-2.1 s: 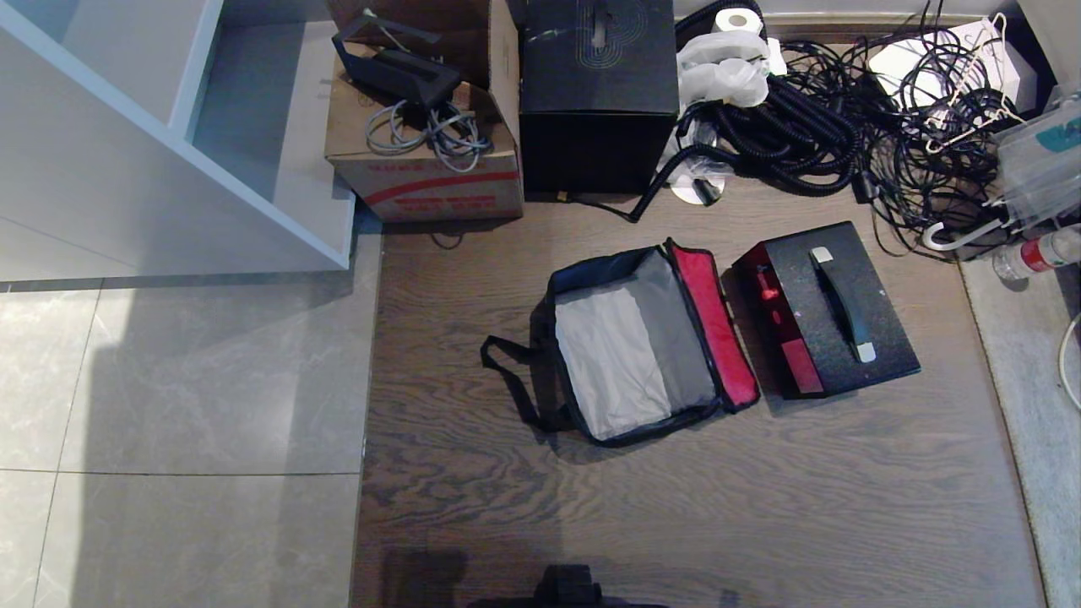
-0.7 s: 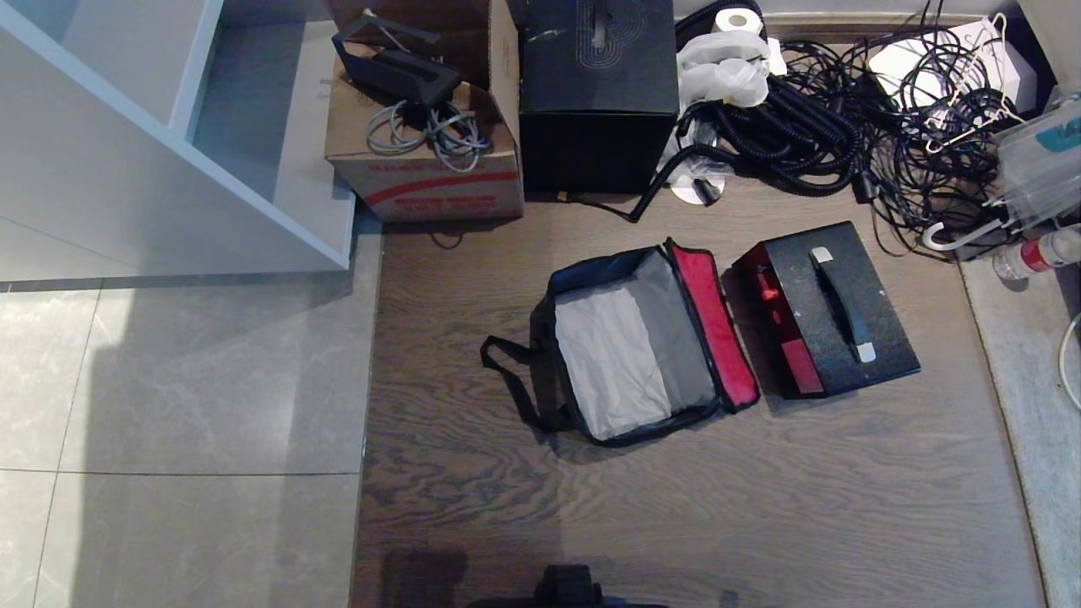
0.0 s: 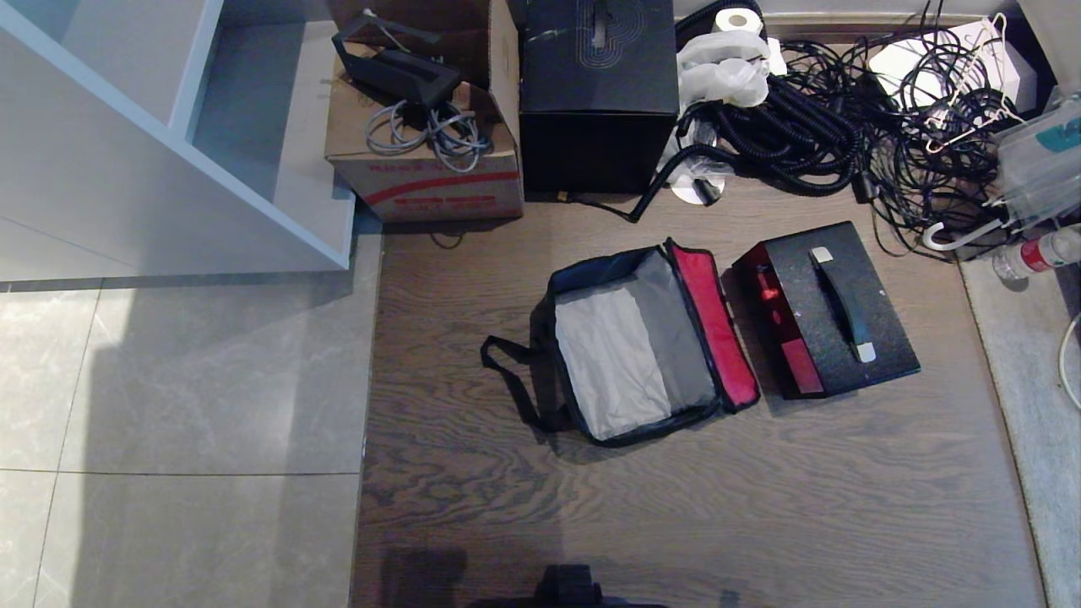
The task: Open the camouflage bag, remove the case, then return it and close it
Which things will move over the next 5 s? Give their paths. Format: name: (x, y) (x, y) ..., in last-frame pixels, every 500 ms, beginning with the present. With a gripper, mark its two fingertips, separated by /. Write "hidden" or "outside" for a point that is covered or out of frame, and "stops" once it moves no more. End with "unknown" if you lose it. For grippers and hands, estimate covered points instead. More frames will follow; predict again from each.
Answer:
black case with handle: (823, 311) (823, 311) (823, 311) (823, 311) (826, 326) (833, 358) stops
camouflage bag with red-lined lid: (640, 345) (640, 345) (640, 345) (640, 345) (642, 361) (645, 395) stops
robot's right gripper: outside outside outside outside outside outside outside outside (941, 372)/(943, 372) (848, 317)/(849, 318) (832, 329)/(872, 326)

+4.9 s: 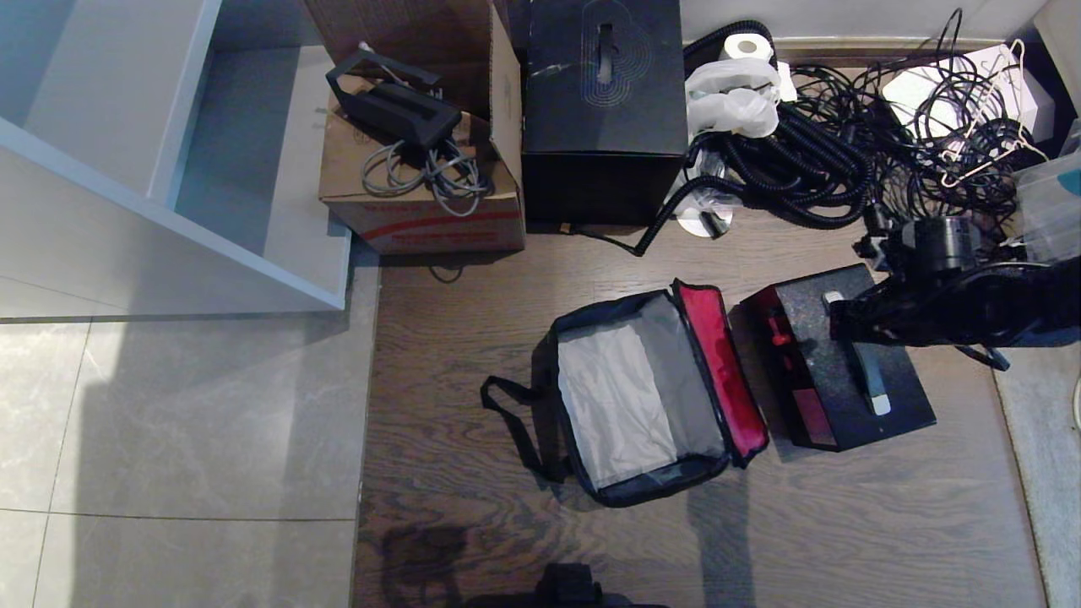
black case with handle: (833, 358) (833, 358) (833, 358) (833, 358) (848, 355) (853, 355) (849, 356) (855, 340) (865, 316) (873, 292) (869, 269)
robot's right gripper: (832, 329)/(861, 329) (839, 336)/(898, 319) (836, 353)/(903, 325) (848, 350)/(915, 316) (884, 339)/(954, 308) (916, 356)/(988, 328) (921, 350)/(960, 336) (936, 322)/(944, 320) (956, 282)/(966, 279) (963, 235)/(974, 231) (967, 228)/(979, 225)

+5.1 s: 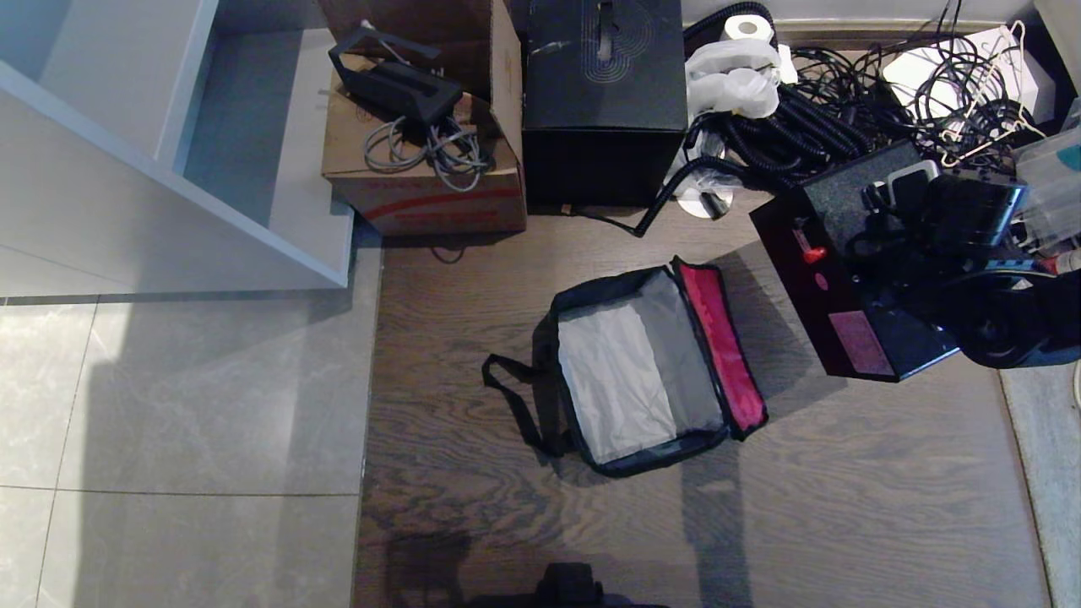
black case with handle: (863, 263) (866, 265) (844, 266) (810, 271) (772, 281) (729, 299) (696, 322) (677, 313) (672, 324) (671, 347) (655, 360)
camouflage bag with red-lined lid: (644, 368) (642, 349) (642, 343) (642, 343) (642, 343) (642, 343) (642, 343) (643, 343) (646, 344) (649, 350) (649, 360)
robot's right gripper: (967, 229)/(979, 225) (966, 227)/(979, 224) (931, 221)/(943, 217) (880, 233)/(892, 229) (832, 245)/(844, 241) (778, 260)/(790, 257) (734, 288)/(746, 285) (715, 288)/(728, 286) (712, 305)/(724, 303) (706, 320)/(718, 318) (689, 333)/(700, 330)

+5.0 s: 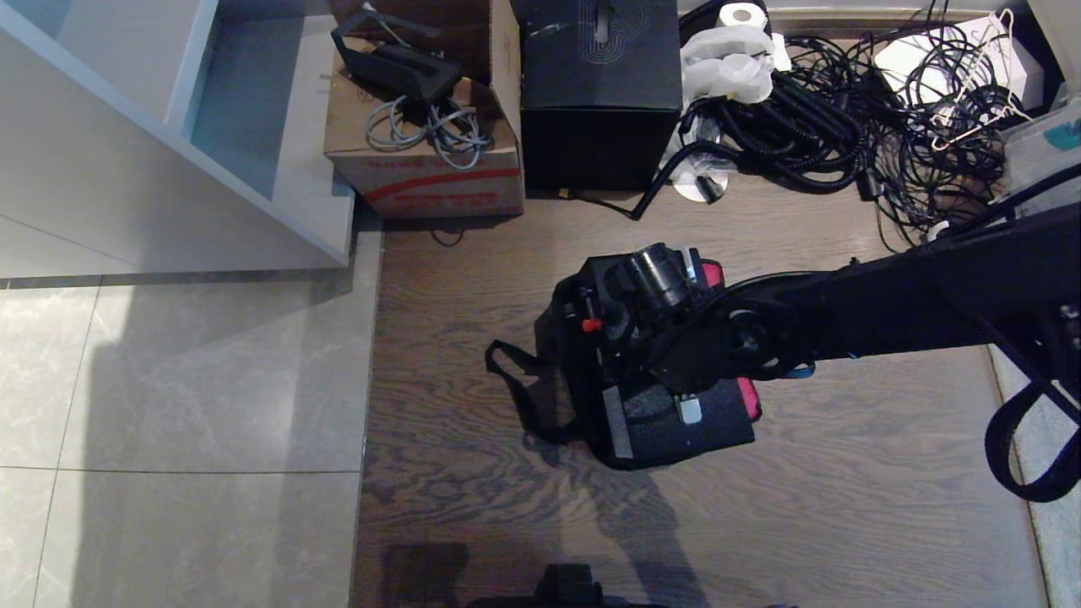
black case with handle: (655, 360) (651, 357) (638, 354) (631, 359) stops
robot's right gripper: (689, 333)/(700, 330) (676, 329)/(687, 325) (658, 312)/(668, 308) (640, 332)/(660, 323) (635, 350)/(685, 326) (698, 380)/(740, 355) (898, 481)/(900, 480) (997, 537)/(999, 536) (880, 430)/(882, 430) (799, 371)/(812, 380) (760, 377)/(793, 412)

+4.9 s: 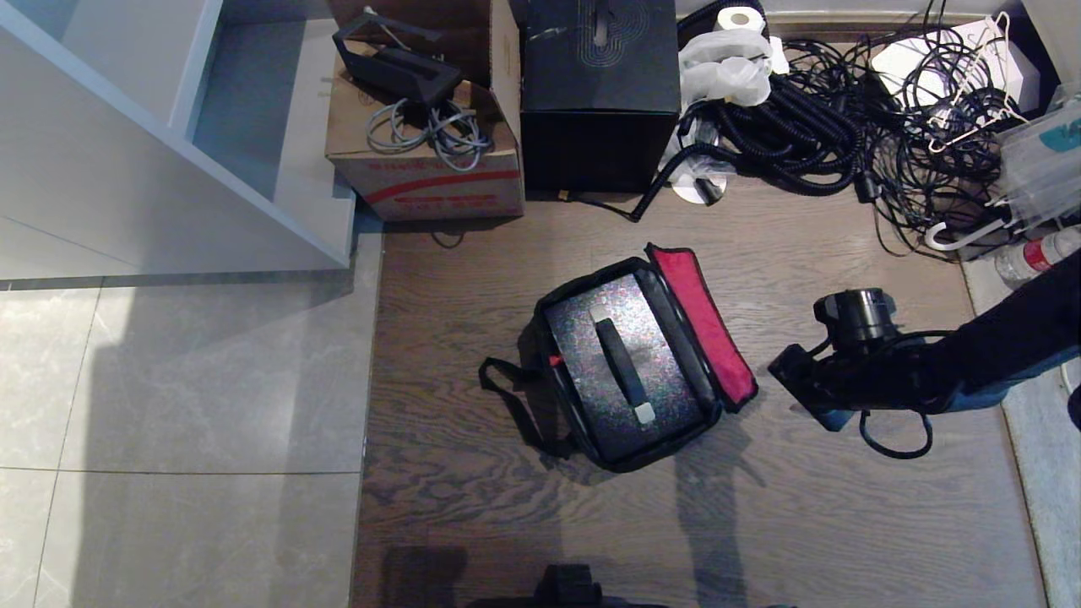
black case with handle: (628, 365) (628, 365) (628, 365) (628, 365) (628, 365) (628, 365) (629, 363) (630, 347) (632, 339) stops
camouflage bag with red-lined lid: (637, 360) (637, 360) (637, 360) (637, 360) (637, 360) (637, 360) (637, 357) (642, 341) (644, 331) stops
robot's right gripper: (762, 377)/(796, 409) (747, 355)/(767, 404) (746, 357)/(763, 411) (748, 366)/(770, 425) (760, 347)/(788, 411) (769, 330)/(792, 396) (771, 328)/(793, 396) (771, 324)/(792, 392) (772, 322)/(792, 390) (764, 336)/(788, 398) (738, 359)/(772, 412)

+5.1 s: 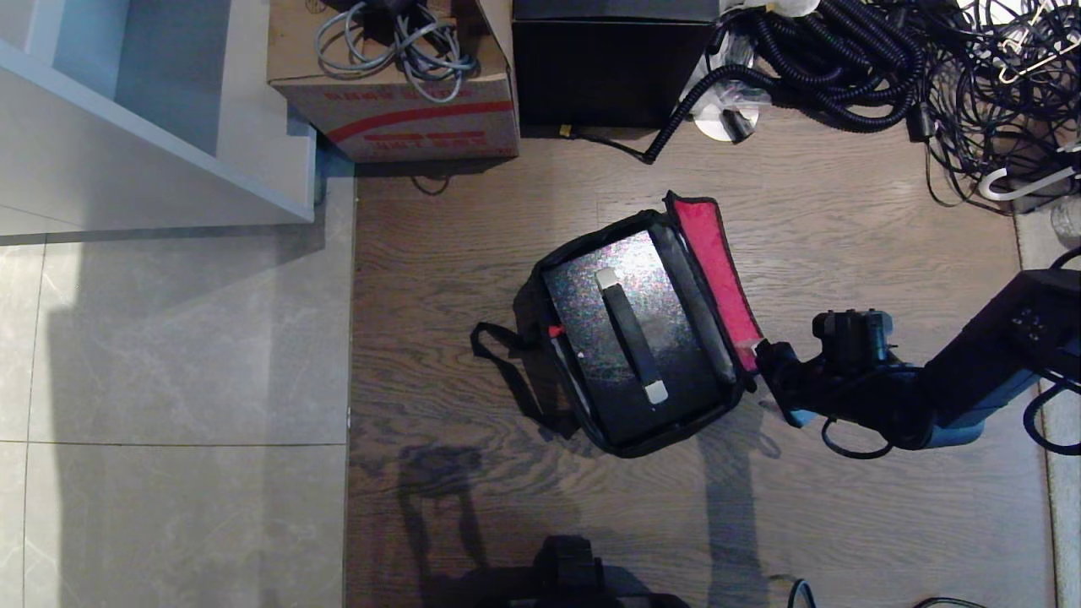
robot's right gripper: (735, 357)/(767, 409) (742, 331)/(765, 386) (746, 333)/(756, 361) (762, 333)/(763, 335) (770, 332)/(771, 333) (736, 314)/(738, 315) (718, 358)/(720, 357) (690, 413)/(692, 412) (666, 492)/(693, 463) (682, 456)/(723, 423) (800, 418)/(826, 412)

